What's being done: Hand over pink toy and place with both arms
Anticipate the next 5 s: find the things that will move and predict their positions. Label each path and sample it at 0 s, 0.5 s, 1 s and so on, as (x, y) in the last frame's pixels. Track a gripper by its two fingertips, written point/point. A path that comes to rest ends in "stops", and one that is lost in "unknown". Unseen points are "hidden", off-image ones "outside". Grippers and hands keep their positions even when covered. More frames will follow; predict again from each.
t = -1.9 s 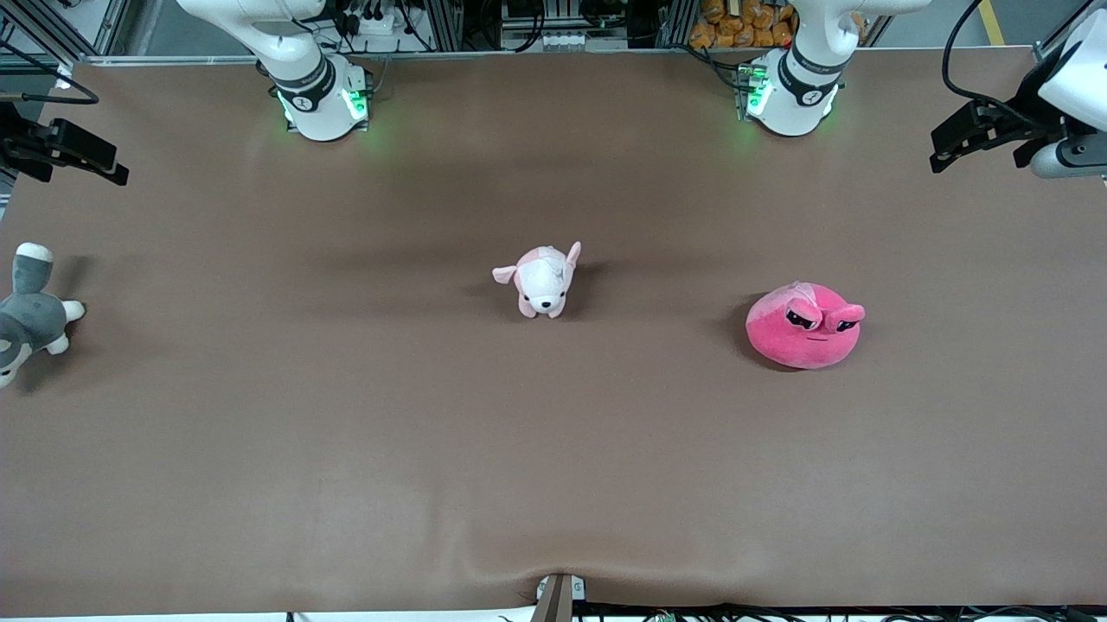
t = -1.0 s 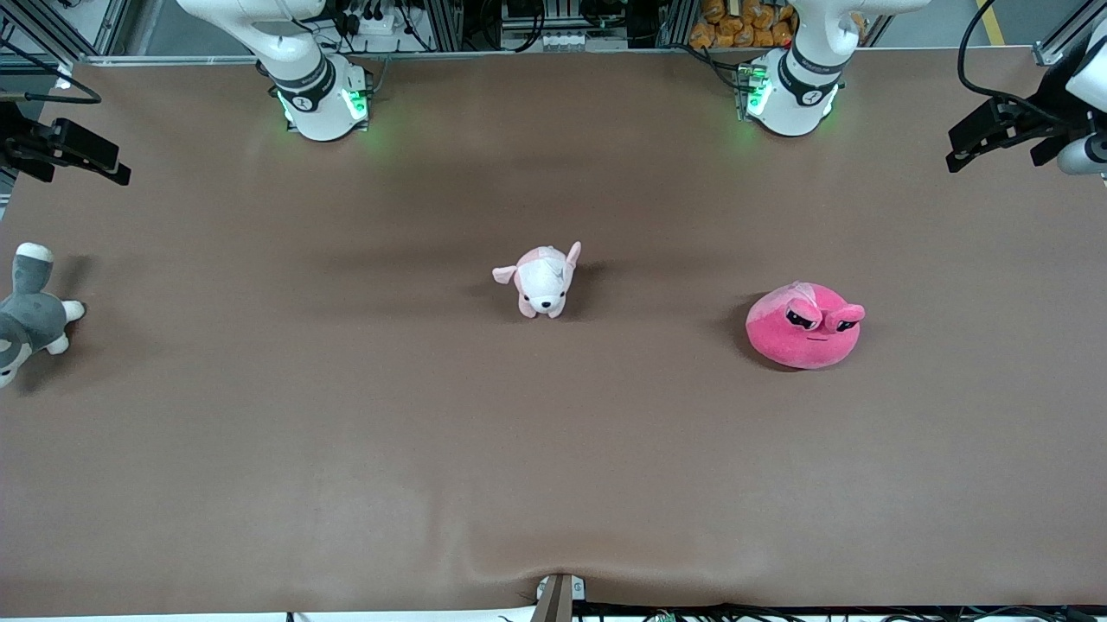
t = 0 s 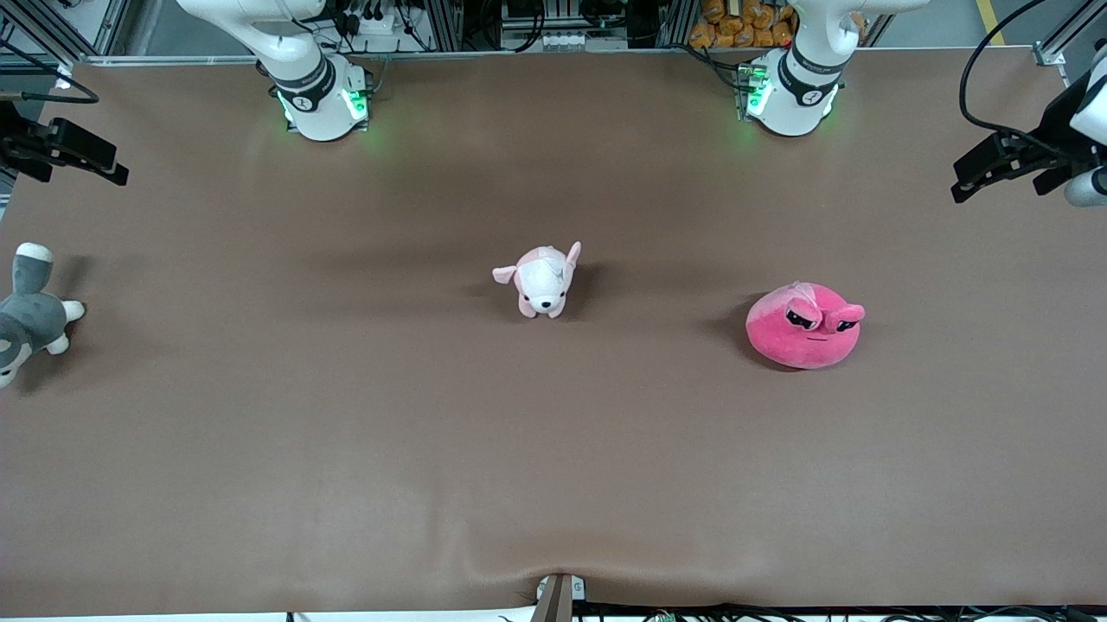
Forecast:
pink round plush toy: (804, 325) (804, 325) (804, 325) (804, 325) (804, 325) (804, 325) (804, 325) (803, 326) (800, 333) (788, 333) (758, 332)
robot's left gripper: (961, 202)/(1037, 192) (956, 223)/(1028, 211) (947, 260)/(1002, 237) (918, 298)/(949, 255) (872, 337)/(882, 285) (858, 340)/(860, 288) (848, 344)/(850, 294) (839, 333)/(840, 308) (832, 327)/(832, 321) (824, 330)/(824, 324) (798, 318)/(798, 311)
robot's right gripper: (53, 175)/(123, 178) (51, 175)/(122, 178) (50, 175)/(121, 178) (50, 174)/(121, 177) (51, 174)/(121, 177) (57, 173)/(126, 175) (100, 203)/(167, 201) (95, 210)/(163, 198) (80, 222)/(150, 203) (80, 222)/(150, 204) (102, 224)/(170, 199)

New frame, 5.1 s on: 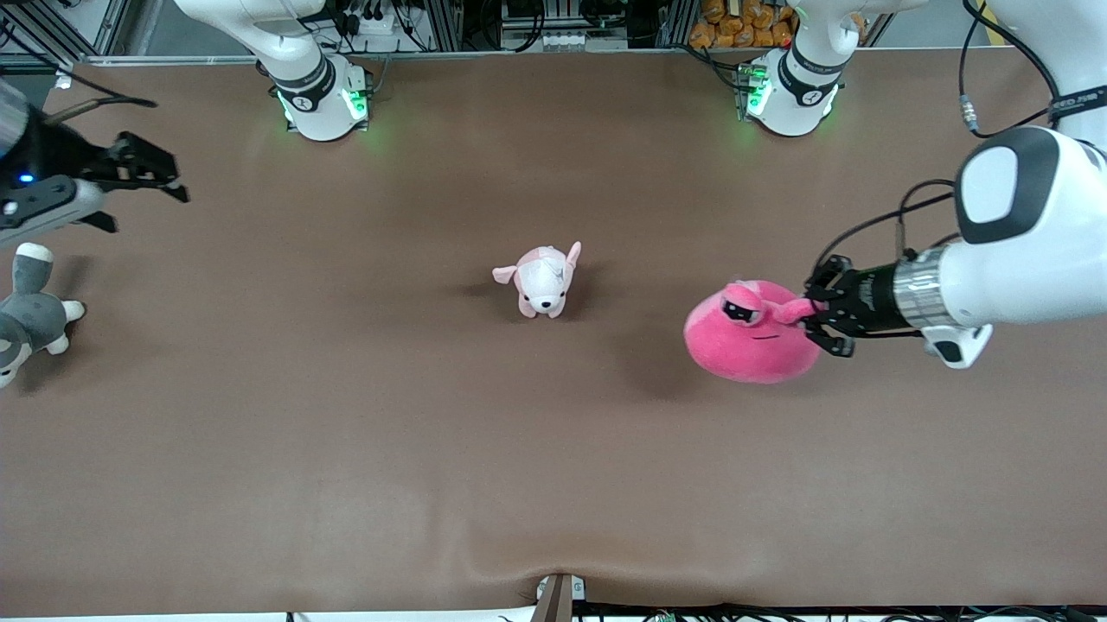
pink round plush toy: (752, 332) (677, 296) (615, 262) (563, 239) (539, 226) (537, 223) (539, 223) (540, 224) (542, 229) (454, 275) (358, 311)
robot's left gripper: (787, 316)/(787, 309) (702, 275)/(701, 267) (642, 243)/(642, 235) (579, 218)/(579, 210) (554, 200)/(554, 192) (553, 200)/(553, 192) (554, 200)/(554, 193) (555, 203)/(555, 196) (557, 206)/(557, 198) (560, 218)/(560, 198) (664, 272)/(666, 205)
robot's right gripper: (121, 225)/(186, 196) (231, 238)/(275, 196) (319, 259)/(363, 209) (403, 263)/(448, 208) (451, 240)/(494, 182) (453, 210)/(495, 151) (475, 192)/(514, 132) (488, 196)/(522, 145) (505, 187)/(512, 178) (441, 231)/(445, 226) (330, 279)/(334, 274)

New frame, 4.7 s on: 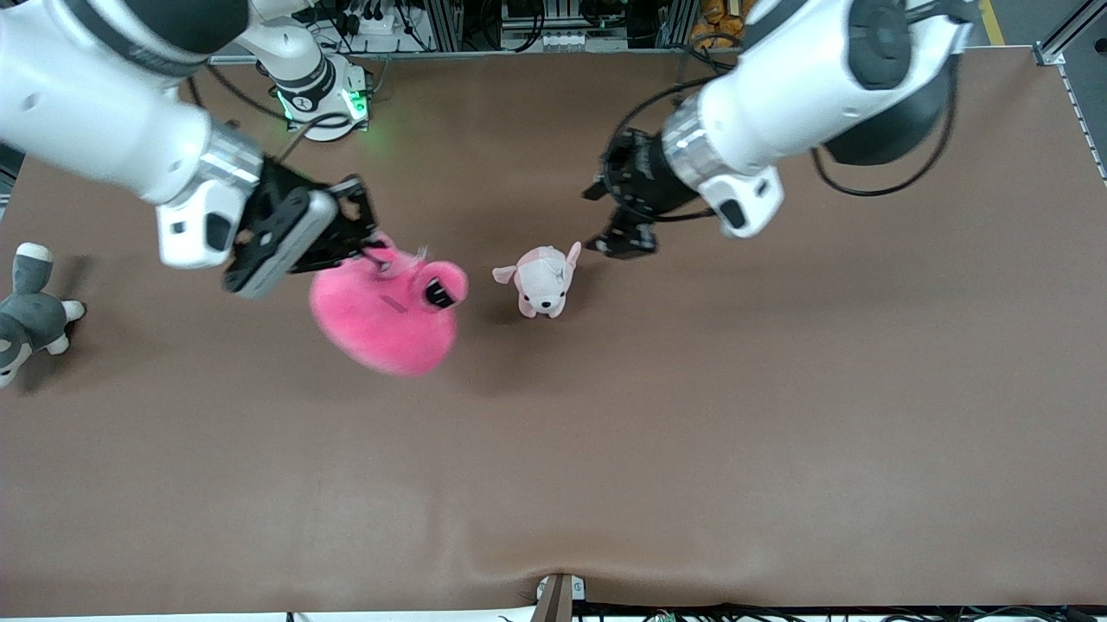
pink round plush toy: (387, 308) (336, 314) (284, 320) (257, 319) (259, 319) (255, 324) stops
robot's left gripper: (588, 242)/(586, 198) (720, 290)/(731, 228) (784, 301)/(822, 254) (862, 288)/(921, 255) (939, 233)/(1015, 214) (957, 159)/(1031, 146) (941, 155)/(1014, 144) stops
robot's right gripper: (386, 254)/(390, 249) (297, 292)/(301, 287) (234, 297)/(236, 292) (211, 294)/(212, 289) (213, 299)/(214, 295) (186, 331)/(193, 293) (135, 351)/(152, 301) (126, 344)/(153, 296) (107, 325)/(150, 284) (92, 290)/(150, 264) (73, 242)/(142, 234)

